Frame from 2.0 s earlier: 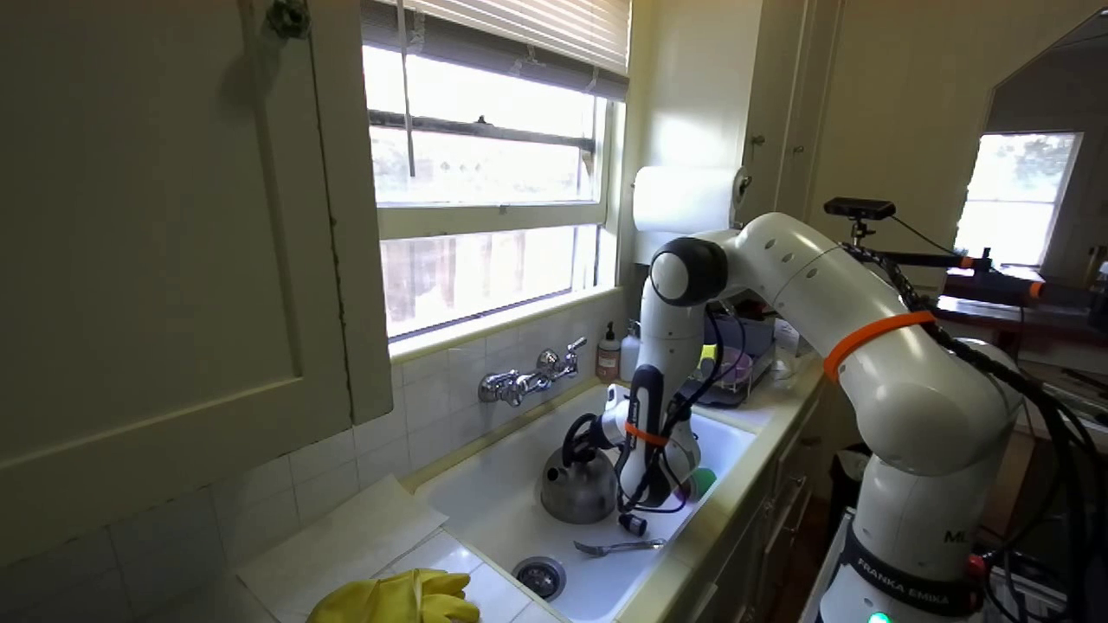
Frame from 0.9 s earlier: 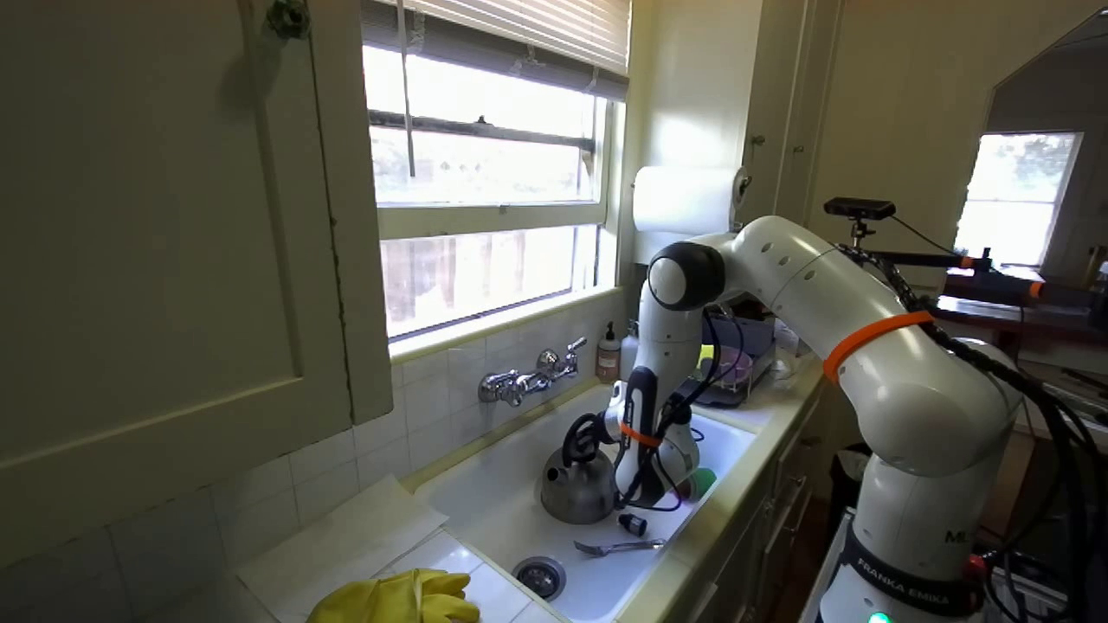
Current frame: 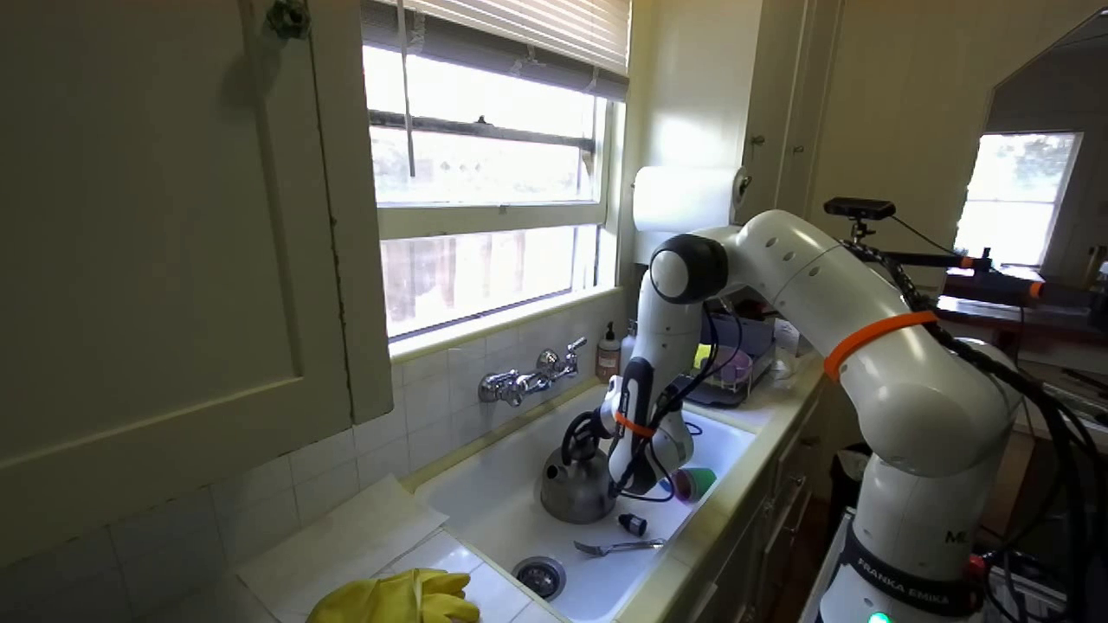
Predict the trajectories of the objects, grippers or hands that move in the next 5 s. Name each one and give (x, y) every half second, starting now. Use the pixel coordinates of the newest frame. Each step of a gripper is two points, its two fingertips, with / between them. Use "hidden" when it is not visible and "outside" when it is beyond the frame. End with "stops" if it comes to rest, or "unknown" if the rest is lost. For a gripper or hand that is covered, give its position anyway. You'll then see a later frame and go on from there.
gripper: (577, 436)/(576, 436) (576, 435)/(576, 436) (576, 441)/(576, 441) (576, 442)/(576, 442) (578, 443)/(577, 443) (579, 445)/(578, 445) (601, 449)/(586, 455) (601, 463)/(599, 464) (604, 467)/(601, 468) (601, 451)/(585, 459) (599, 443)/(579, 454)

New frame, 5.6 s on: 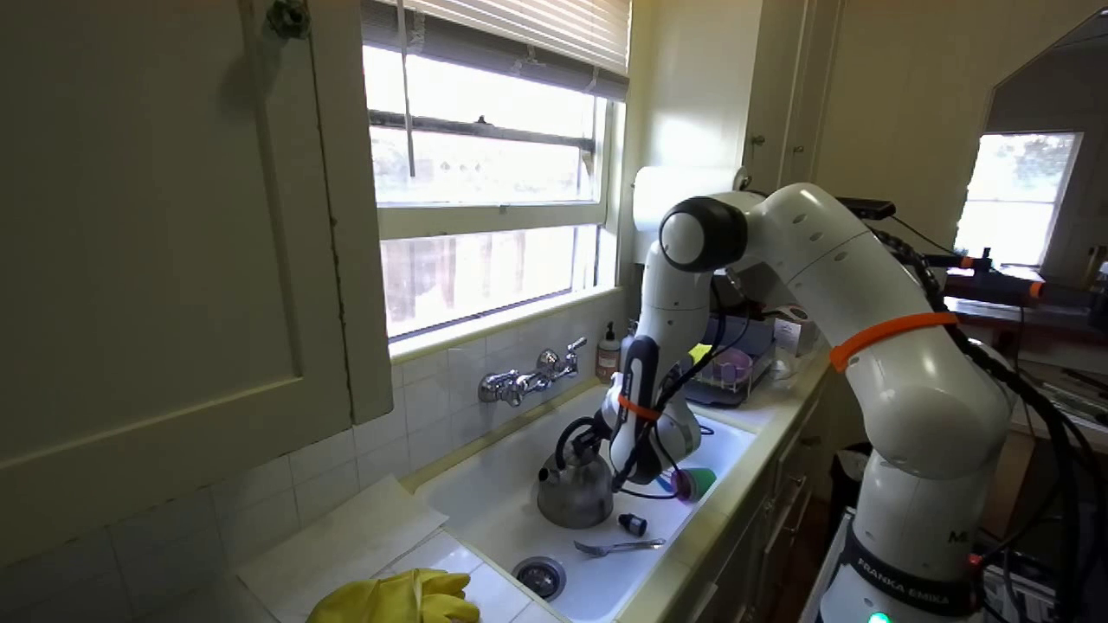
gripper: (592, 441)/(575, 450) (581, 447)/(580, 448) (581, 445)/(578, 447) (580, 443)/(579, 443) (578, 443)/(578, 443) (579, 459)/(578, 459) (581, 461)/(580, 461) (573, 441)/(572, 441) stops

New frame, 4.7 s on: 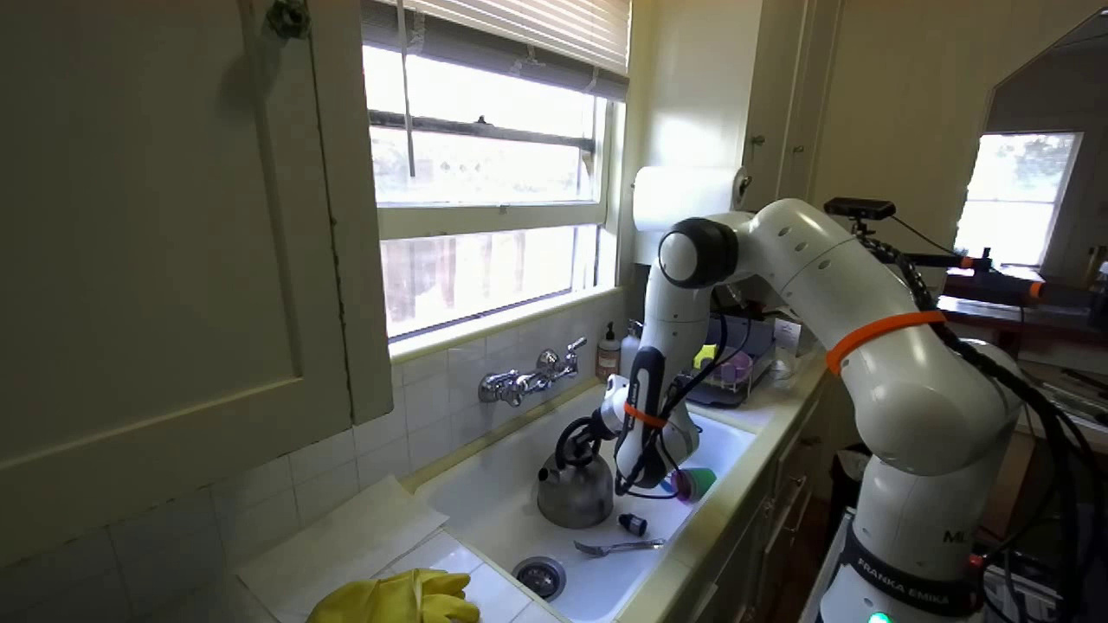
gripper: (575, 443)/(575, 443) (574, 442)/(573, 443) (574, 443)/(574, 443) (583, 441)/(574, 445) (583, 443)/(578, 445) (591, 440)/(571, 449) (595, 446)/(568, 458) (600, 447)/(573, 459) (595, 454)/(574, 463) (589, 452)/(573, 459) (582, 458)/(581, 458)

